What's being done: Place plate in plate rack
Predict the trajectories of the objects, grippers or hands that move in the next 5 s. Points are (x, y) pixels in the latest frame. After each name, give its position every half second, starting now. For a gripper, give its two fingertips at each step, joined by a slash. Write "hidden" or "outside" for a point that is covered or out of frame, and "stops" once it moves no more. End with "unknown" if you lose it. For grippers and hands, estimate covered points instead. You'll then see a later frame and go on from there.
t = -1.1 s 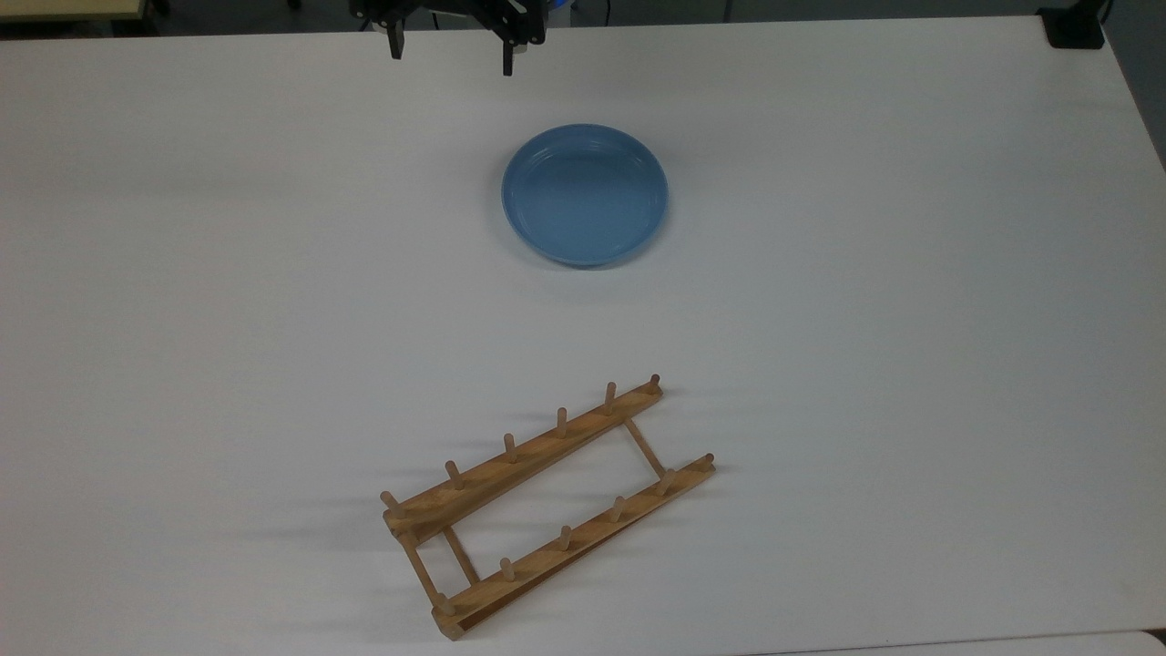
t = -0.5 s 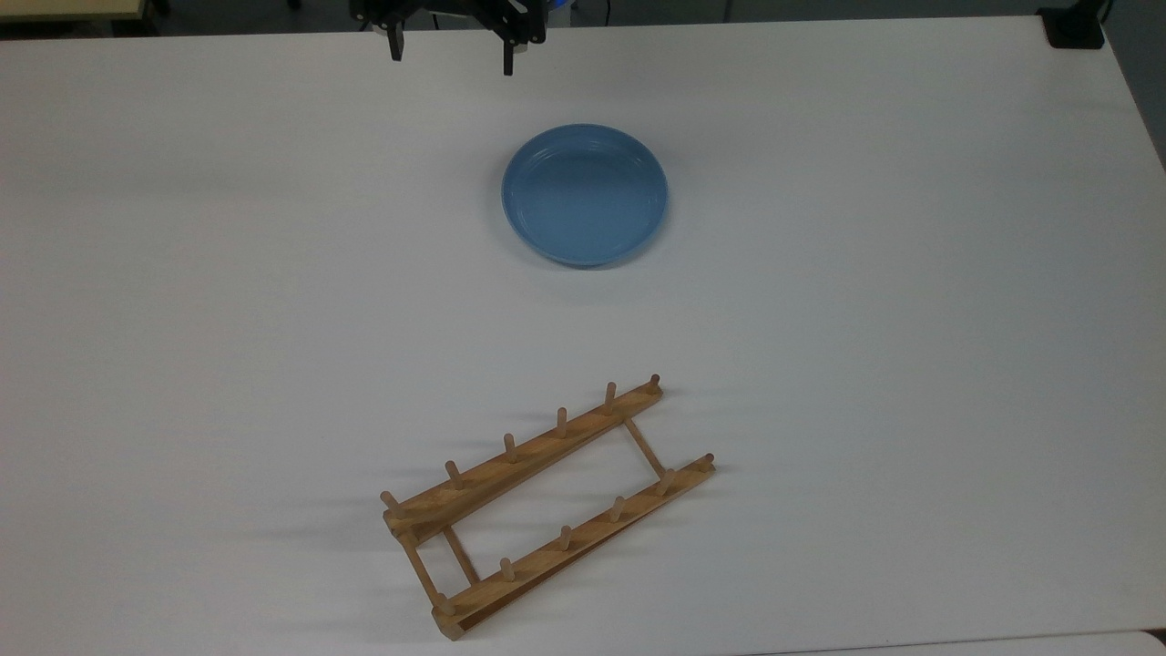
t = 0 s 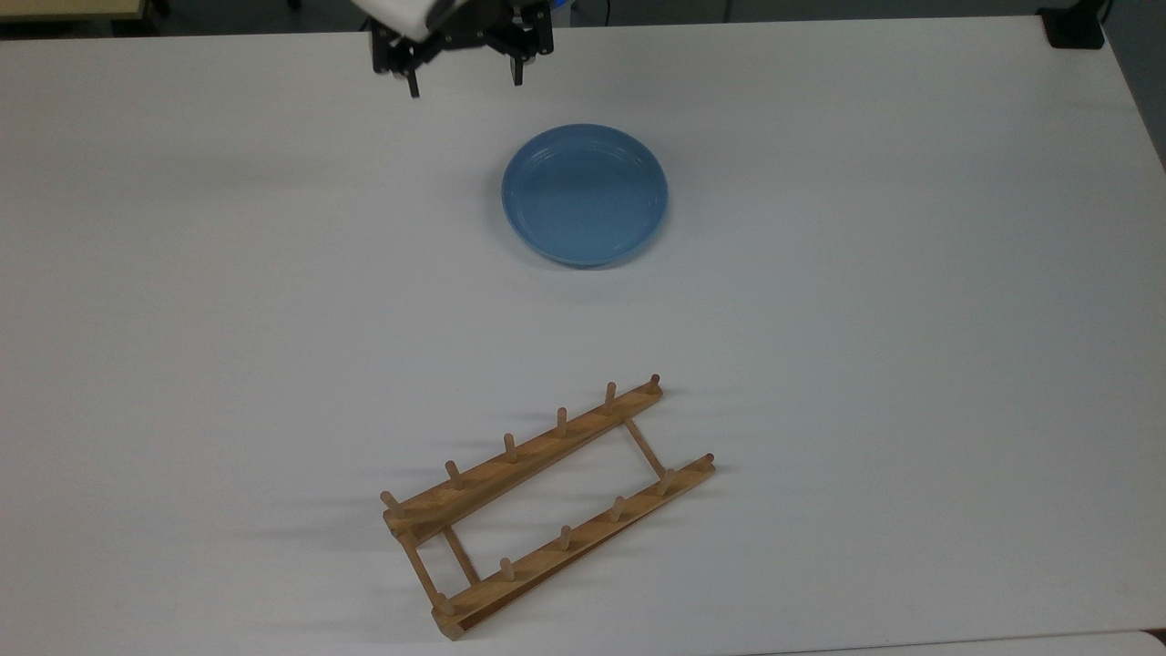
blue plate: (585, 195) (585, 195) (584, 196) (580, 200) (578, 205) (572, 230) (533, 308) (485, 384) (541, 430) (550, 456) (561, 473)
gripper: (421, 91)/(514, 79) (465, 185)/(522, 163) (487, 223)/(522, 208) (504, 223)/(509, 220) (498, 218)/(502, 216) (489, 201)/(494, 201) (443, 229)/(449, 231) (386, 288)/(392, 291) (452, 339)/(457, 342) (466, 365)/(470, 368) (484, 385)/(489, 388)

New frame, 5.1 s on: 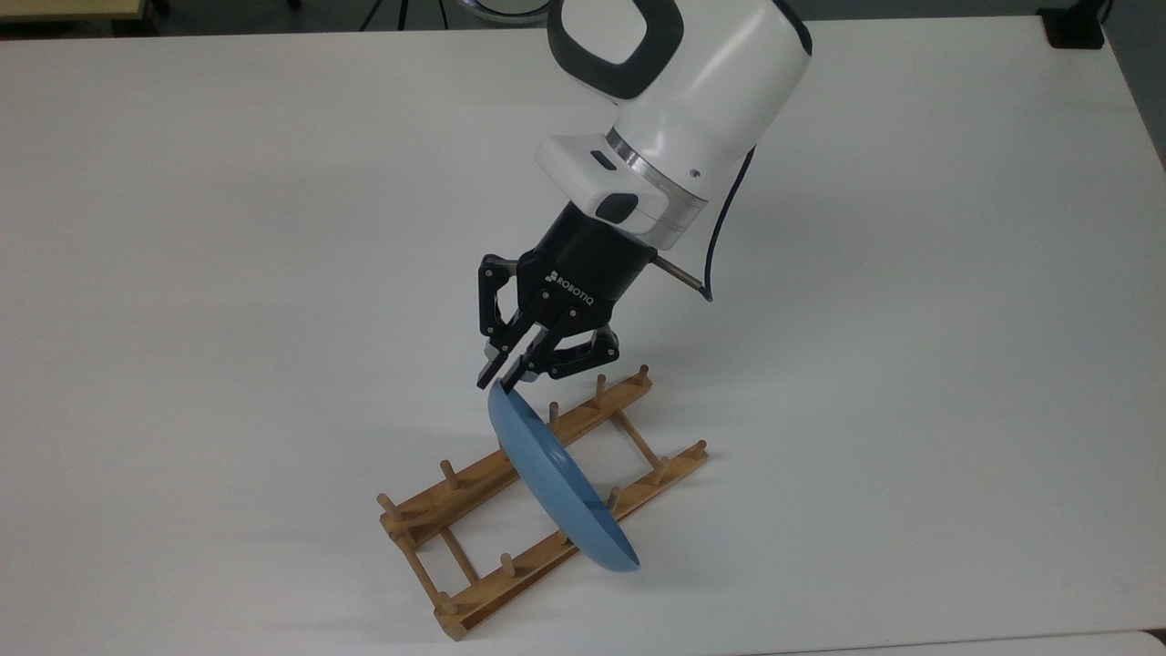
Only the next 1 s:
gripper: (483, 385)/(494, 392) (467, 369)/(522, 404) (484, 320)/(577, 377)

